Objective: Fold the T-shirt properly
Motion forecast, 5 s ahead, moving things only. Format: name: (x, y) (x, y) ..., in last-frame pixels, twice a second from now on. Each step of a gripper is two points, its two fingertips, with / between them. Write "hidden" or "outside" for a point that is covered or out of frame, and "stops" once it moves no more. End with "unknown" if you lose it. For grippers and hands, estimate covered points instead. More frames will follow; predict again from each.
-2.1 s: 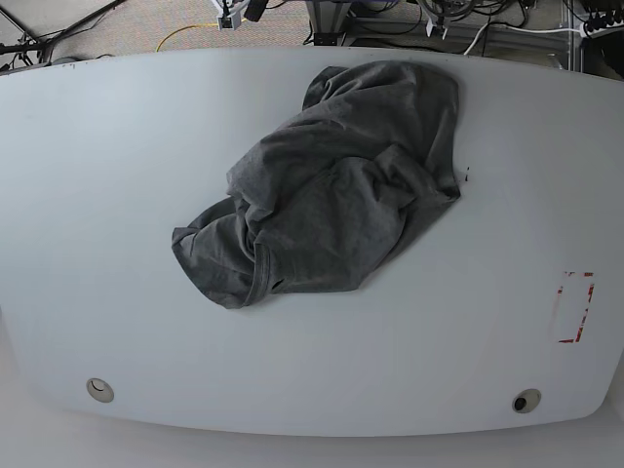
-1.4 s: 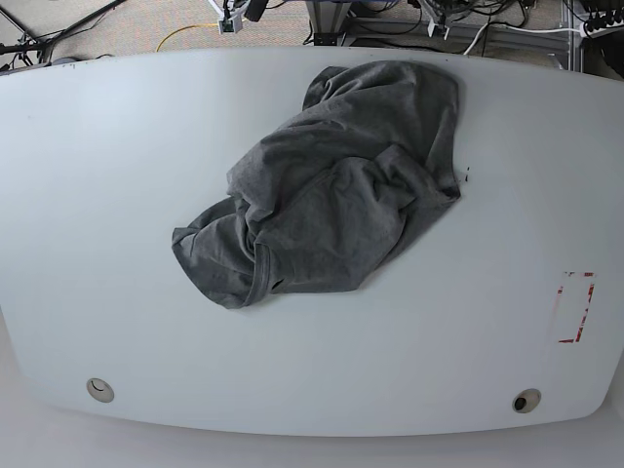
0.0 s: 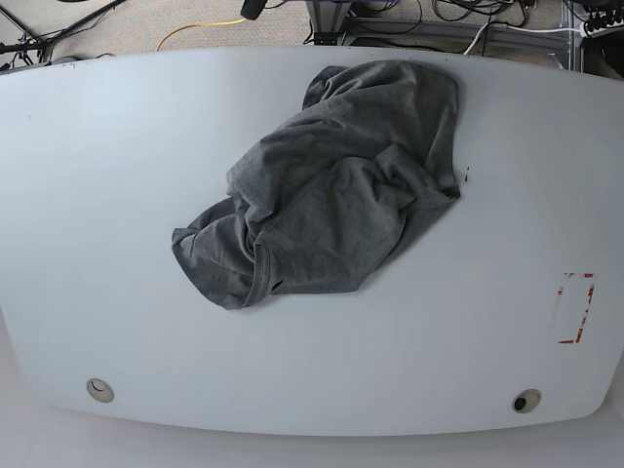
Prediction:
grey T-shirt: (330, 189) (330, 189) (330, 189) (330, 189) (330, 189) (330, 189) (330, 189) (330, 189) (329, 190) (333, 189) (352, 181)
robot's left gripper: (504, 5)/outside (523, 19)/(495, 11) (555, 53)/(507, 44) (555, 73)/(506, 65) (503, 75)/(452, 64) (498, 108)/(444, 101) (471, 114)/(421, 110) (466, 102)/(418, 100) (437, 108)/(399, 104) (426, 101)/(425, 101) (451, 101)/(449, 100)
robot's right gripper: outside outside (224, 31)/(224, 32) (201, 81)/(200, 81) (209, 121)/(199, 123) (222, 137)/(190, 145) (222, 140)/(190, 149) (221, 149)/(189, 157) (221, 156)/(188, 164) (191, 216)/(158, 221) (219, 254)/(188, 267)

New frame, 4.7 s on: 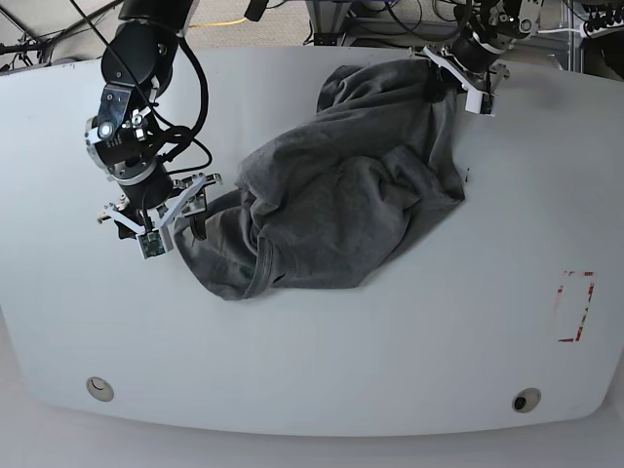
grey T-shirt: (337, 187) (362, 177) (363, 176) (363, 175) (363, 175) (363, 175) (366, 175) (365, 177) (364, 178) (359, 181) (364, 186)
robot's left gripper: (435, 102)/(434, 102) (468, 102)/(467, 101) (475, 103)/(474, 103) (475, 103)/(474, 103) (475, 103)/(474, 103) (475, 103)/(474, 103) (475, 104)/(474, 103) (475, 104)/(474, 104) (475, 106)/(473, 106) (475, 107)/(474, 106) (483, 123)/(481, 123)
robot's right gripper: (197, 238)/(163, 246) (246, 237)/(217, 253) (318, 194)/(295, 219) (319, 197)/(300, 226) (317, 183)/(304, 214) (312, 188)/(302, 219) (333, 176)/(327, 208) (339, 194)/(335, 226) (327, 210)/(322, 242) (315, 225)/(314, 227) (316, 233)/(315, 235)

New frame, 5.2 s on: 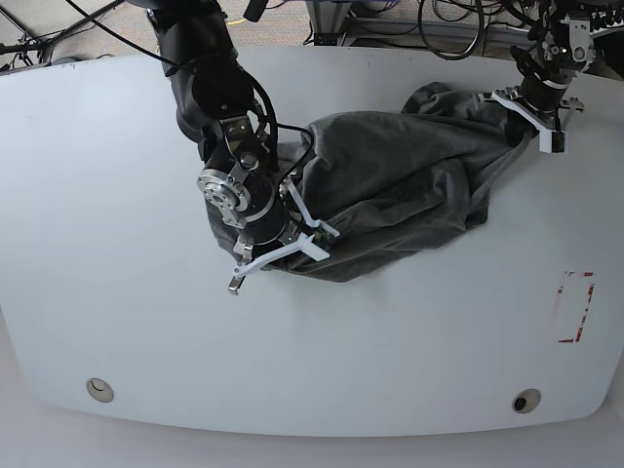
grey T-shirt: (368, 188) (381, 211) (411, 339) (429, 404) (361, 317) (355, 250) (360, 234) (363, 271) (374, 363) (363, 374) (354, 356)
robot's left gripper: (510, 144)/(508, 144) (573, 246)/(571, 246) outside outside (582, 305)/(580, 305) (548, 188)/(546, 188) (548, 154)/(546, 154) (573, 254)/(571, 254) (595, 397)/(593, 397) outside (571, 411)/(568, 410)
robot's right gripper: (294, 258)/(293, 260) (261, 340)/(260, 342) (213, 434)/(212, 435) outside (156, 349)/(154, 351) (164, 223)/(163, 224) (174, 188)/(172, 189) (162, 278)/(160, 279) (115, 392)/(113, 393) (68, 460)/(66, 461) (82, 363)/(81, 364)

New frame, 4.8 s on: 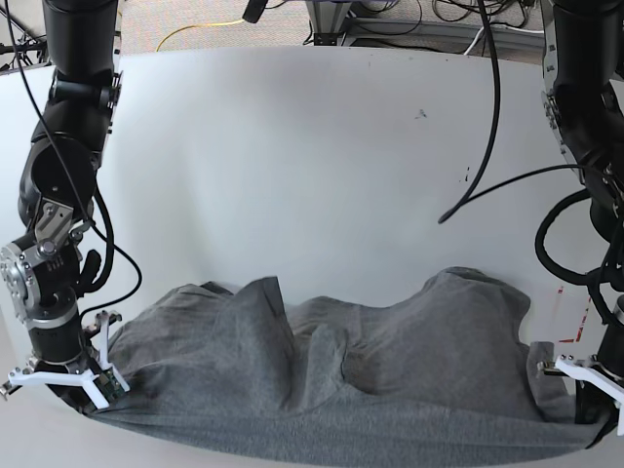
grey T-shirt: (356, 380) (352, 320) (347, 259) (343, 199) (344, 195) (345, 192) (351, 178) (359, 179) (366, 180) (371, 179) (371, 180)
robot's left gripper: (597, 458)/(593, 458) (543, 322)/(541, 322) (524, 176)/(522, 175) (530, 114)/(528, 114) (533, 123)/(532, 122) (536, 120)/(535, 119) (555, 121)/(525, 112) (586, 152)/(555, 140) (592, 176)/(561, 163) (594, 145)/(564, 131) (603, 199)/(572, 187)
robot's right gripper: (72, 415)/(70, 416) (101, 292)/(100, 293) (125, 195)/(124, 195) (140, 151)/(139, 152) (148, 140)/(146, 140) (168, 114)/(166, 114) (188, 99)/(147, 108) (186, 105)/(150, 118) (227, 151)/(210, 161) (267, 157)/(251, 167) (270, 160)/(255, 169)

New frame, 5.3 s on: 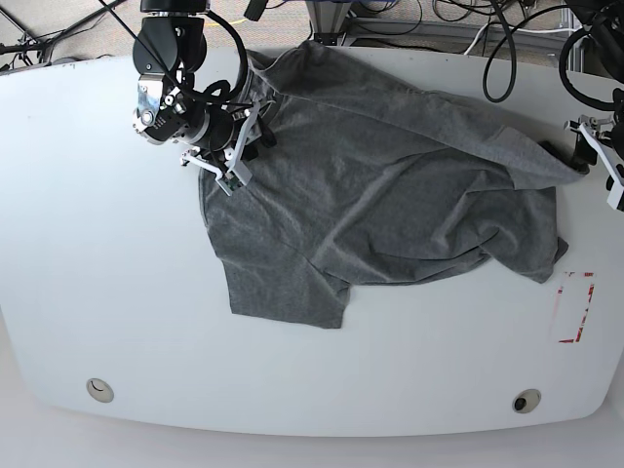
grey T-shirt: (371, 181) (369, 184) (353, 206) (337, 214) (334, 214) (334, 214) (334, 214) (334, 215) (334, 215) (332, 212) (329, 206)
robot's left gripper: (606, 195)/(576, 182) (564, 138)/(537, 119) (566, 158)/(539, 139) (552, 173)/(524, 154) (543, 179)/(515, 164) (556, 180)/(526, 171) (553, 179)/(524, 171) (553, 179)/(524, 171) (553, 179)/(524, 171) (553, 179)/(523, 170) (565, 165)/(527, 159)
robot's right gripper: (271, 148)/(256, 157) (263, 160)/(249, 168) (214, 211)/(199, 217) (177, 242)/(162, 248) (170, 201)/(155, 203) (161, 129)/(148, 131) (181, 131)/(169, 130) (203, 136)/(192, 136) (198, 148)/(185, 147) (191, 127)/(190, 127) (188, 116)/(187, 116)

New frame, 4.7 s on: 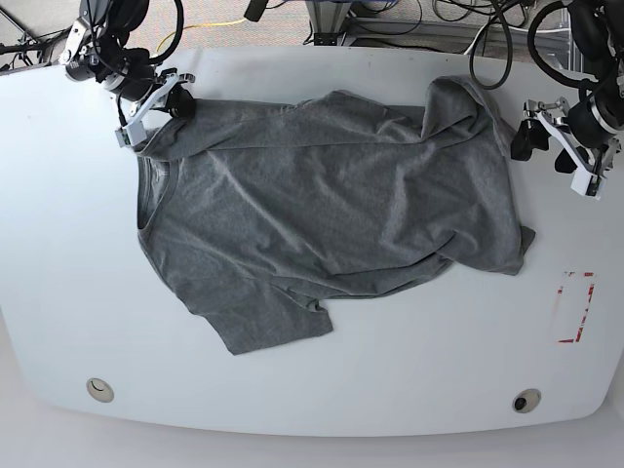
grey T-shirt: (329, 206) (329, 206) (329, 206) (329, 206) (323, 197) (323, 206) (318, 228) (323, 275) (359, 346) (372, 399) (349, 370)
robot's left gripper: (556, 176)/(519, 165) (558, 162)/(523, 159) (528, 152)/(494, 147) (502, 143)/(489, 141) (534, 148)/(530, 147) (575, 152)/(573, 152) (582, 235)/(580, 235) (594, 346)/(591, 345) outside outside outside/(622, 440)
robot's right gripper: (188, 117)/(187, 117) (194, 116)/(193, 116) (195, 116)/(194, 116) (196, 115)/(195, 116) (178, 105)/(177, 105) (172, 116)/(171, 116) (138, 198)/(137, 198) (98, 303)/(97, 303) (78, 413)/(77, 413) outside (64, 421)/(63, 422)

